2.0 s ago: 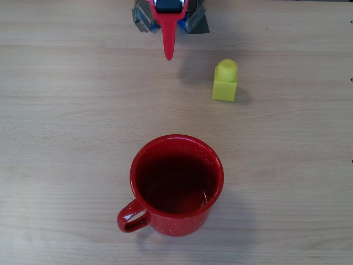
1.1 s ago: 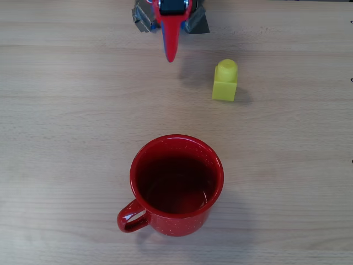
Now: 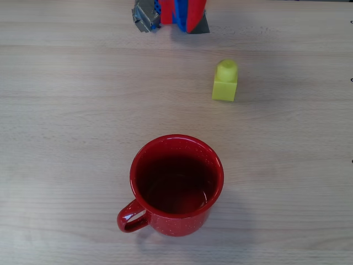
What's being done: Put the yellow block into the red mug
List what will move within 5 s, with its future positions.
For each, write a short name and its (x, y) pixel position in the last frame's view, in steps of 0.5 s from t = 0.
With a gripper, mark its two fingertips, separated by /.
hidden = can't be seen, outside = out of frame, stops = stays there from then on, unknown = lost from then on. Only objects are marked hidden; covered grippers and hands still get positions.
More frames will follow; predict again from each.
yellow block: (225, 81) (225, 81) (225, 81) (225, 81) (222, 82) (217, 84) (204, 87) (172, 65) (152, 26) (155, 33) (171, 95)
red and blue gripper: (189, 32)/(186, 31) (226, 17)/(211, 14) (261, 41)/(213, 32) (256, 69)/(209, 55) (247, 82)/(207, 67) (236, 85)/(206, 72) (219, 92)/(198, 74) (184, 77)/(178, 64) (163, 39)/(164, 33) (166, 46)/(167, 40) (183, 111)/(182, 97)

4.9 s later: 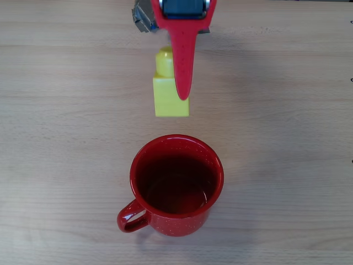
yellow block: (171, 84) (170, 140) (165, 163) (169, 176) (175, 197) (180, 191) (181, 189) stops
red and blue gripper: (184, 99)/(182, 87) (182, 155)/(181, 137) (175, 180)/(177, 159) (181, 190)/(180, 167) (186, 195)/(185, 165) (186, 164)/(185, 153) (167, 113)/(168, 112) (140, 50)/(143, 53) (146, 26)/(149, 29) (167, 40)/(167, 41) (171, 60)/(171, 59)

